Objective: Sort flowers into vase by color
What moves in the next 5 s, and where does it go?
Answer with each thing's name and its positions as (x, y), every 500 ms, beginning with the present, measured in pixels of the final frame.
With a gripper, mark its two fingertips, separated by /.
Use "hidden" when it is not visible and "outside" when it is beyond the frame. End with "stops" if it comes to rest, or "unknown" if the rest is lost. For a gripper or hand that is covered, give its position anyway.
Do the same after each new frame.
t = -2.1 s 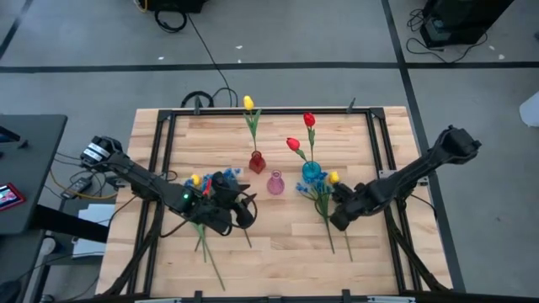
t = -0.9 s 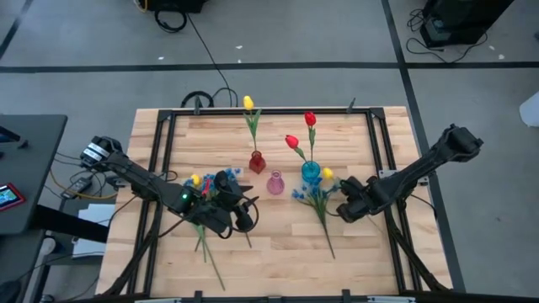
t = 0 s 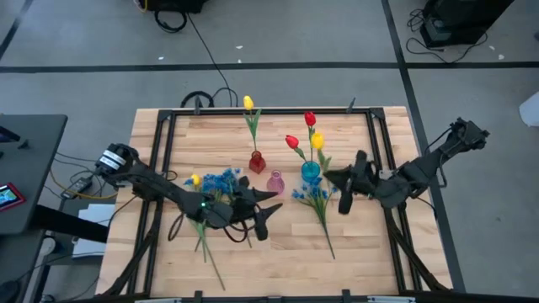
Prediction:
yellow tulip: (324, 163) (302, 184) (293, 192) (293, 194) (291, 186) (276, 168) (259, 142) (252, 127) (255, 125) stops
robot's left gripper: (278, 194)/(283, 203) (292, 200)/(295, 212) (294, 192)/(297, 203) (294, 191)/(296, 197) (293, 191)/(294, 192) (278, 176)/(278, 177) (261, 151)/(261, 151) (258, 133)/(259, 133) (260, 133)/(261, 133) (263, 140)/(263, 141) (258, 146)/(258, 146)
robot's right gripper: (322, 175)/(323, 173) (299, 196)/(299, 193) (288, 200)/(289, 197) (287, 200)/(287, 197) (287, 199)/(288, 194) (308, 196)/(315, 176) (314, 197)/(320, 179) (318, 193)/(324, 176) stops

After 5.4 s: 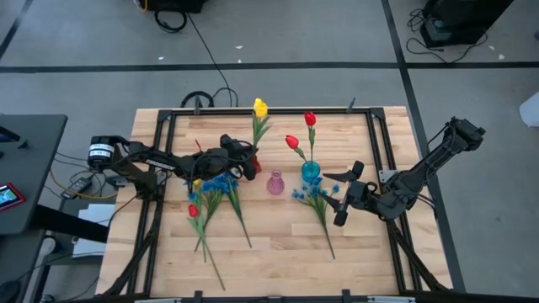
blue flower bunch: (234, 198) (234, 198) (234, 198) (234, 198) (234, 198) (233, 197) (233, 193) (234, 175) (243, 154) (270, 150) (282, 148)
robot's left gripper: (256, 146)/(258, 148) (255, 148)/(260, 154) (243, 160)/(248, 168) (236, 204)/(242, 208) (232, 213)/(241, 216) (234, 212)/(244, 213) (235, 210)/(237, 211) (228, 192)/(229, 193) (234, 174)/(236, 175) (258, 165)/(259, 167) (274, 159)/(274, 160)

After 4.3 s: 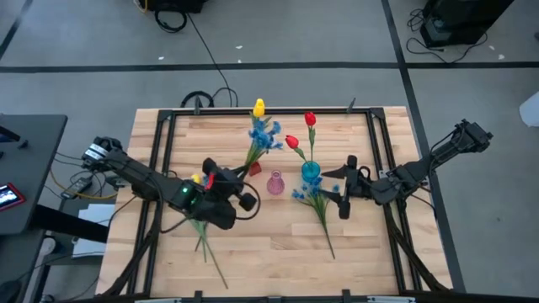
blue flower bunch: (259, 147) (288, 155) (277, 142) (279, 144) (286, 151) (288, 155) (285, 166) stops
robot's left gripper: (248, 165)/(249, 167) (274, 165)/(275, 167) (273, 154)/(274, 155) (279, 155)/(280, 156) (282, 163)/(283, 165) (280, 167)/(281, 168) (279, 168)/(283, 176) (274, 168)/(280, 179) (263, 176)/(270, 188) (256, 191)/(263, 204) (255, 194)/(261, 208)
robot's right gripper: (318, 190)/(321, 174) (318, 188)/(322, 173) (318, 188)/(322, 173) (318, 188)/(322, 173) (319, 191)/(322, 176) (319, 193)/(322, 177) (319, 193)/(322, 177) (319, 195)/(322, 180) (319, 206)/(323, 194) (323, 220)/(330, 210) (320, 222)/(327, 213)

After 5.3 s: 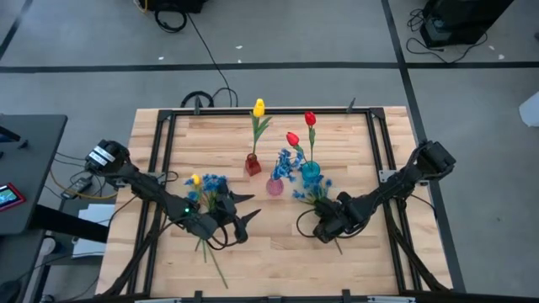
blue flower bunch: (319, 205) (307, 219) (287, 219) (275, 219) (272, 219) (268, 214) (264, 209) (257, 202) (253, 195) (252, 188) (252, 185)
robot's left gripper: (255, 196)/(261, 209) (256, 217)/(259, 230) (265, 228)/(268, 242) (282, 217)/(284, 231) (284, 215)/(286, 226) (282, 216)/(284, 222) (265, 208)/(268, 214) (255, 198)/(259, 204) (257, 199)/(261, 206) (256, 183)/(257, 191) (253, 175)/(253, 182)
robot's right gripper: (322, 220)/(327, 213) (320, 231)/(321, 228) (289, 232)/(289, 228) (283, 234)/(282, 231) (283, 235)/(282, 231) (284, 240)/(283, 225) (300, 225)/(299, 207) (308, 227)/(310, 208) (307, 226)/(310, 208) (306, 221)/(310, 204) (301, 211)/(306, 194)

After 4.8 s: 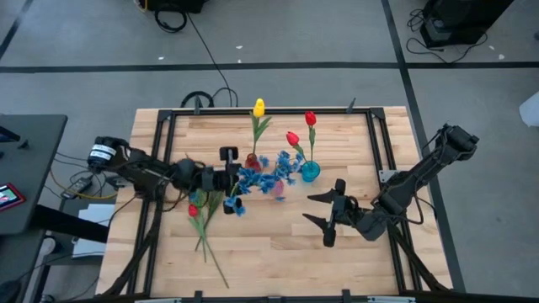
blue flower bunch: (251, 183) (254, 188) (261, 191) (267, 192) (275, 189) (283, 183) (287, 179) stops
robot's left gripper: (255, 175)/(255, 182) (253, 181)/(252, 188) (268, 185)/(266, 191) (268, 185)/(266, 192) (278, 183)/(275, 190) (280, 176)/(277, 182) (280, 168)/(278, 175) (281, 166)/(278, 175) (282, 164)/(278, 176) (277, 171)/(273, 182) (277, 164)/(279, 175)
robot's right gripper: (303, 214)/(308, 197) (299, 207)/(304, 191) (298, 205)/(303, 189) (298, 205)/(303, 189) (298, 207)/(303, 191) (297, 209)/(302, 193) (292, 191)/(298, 176) (286, 180)/(293, 166) (284, 174)/(290, 161) stops

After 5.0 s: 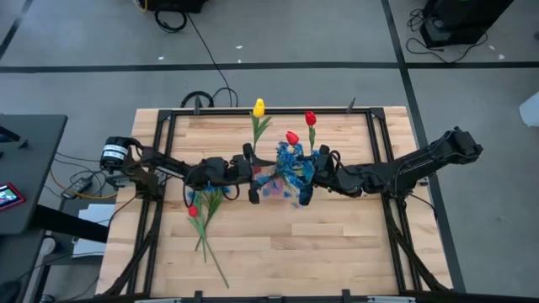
blue flower bunch: (286, 159) (286, 159) (287, 159) (286, 160) (284, 162) (280, 163) (279, 163) (276, 163) (269, 163) (264, 162) (263, 161)
blue flower bunch: (289, 176) (283, 173) (277, 170) (274, 170) (272, 172) (269, 173) (267, 174) (265, 176) (258, 176) (252, 172) (251, 170)
robot's left gripper: (277, 164)/(279, 175) (282, 166)/(283, 173) (282, 169)/(283, 171) (280, 170)/(281, 171) (279, 173)/(279, 175) (275, 173)/(275, 175) (274, 176)/(275, 178) (274, 174)/(275, 179) (271, 171)/(272, 177) (268, 171)/(269, 177) (267, 171)/(268, 177)
robot's right gripper: (284, 171)/(291, 158) (284, 172)/(290, 159) (284, 178)/(289, 164) (286, 185)/(291, 170) (285, 189)/(288, 173) (286, 194)/(288, 177) (287, 195)/(289, 178) (289, 197)/(291, 180) (290, 197)/(291, 180) (293, 194)/(294, 177) (293, 198)/(294, 182)

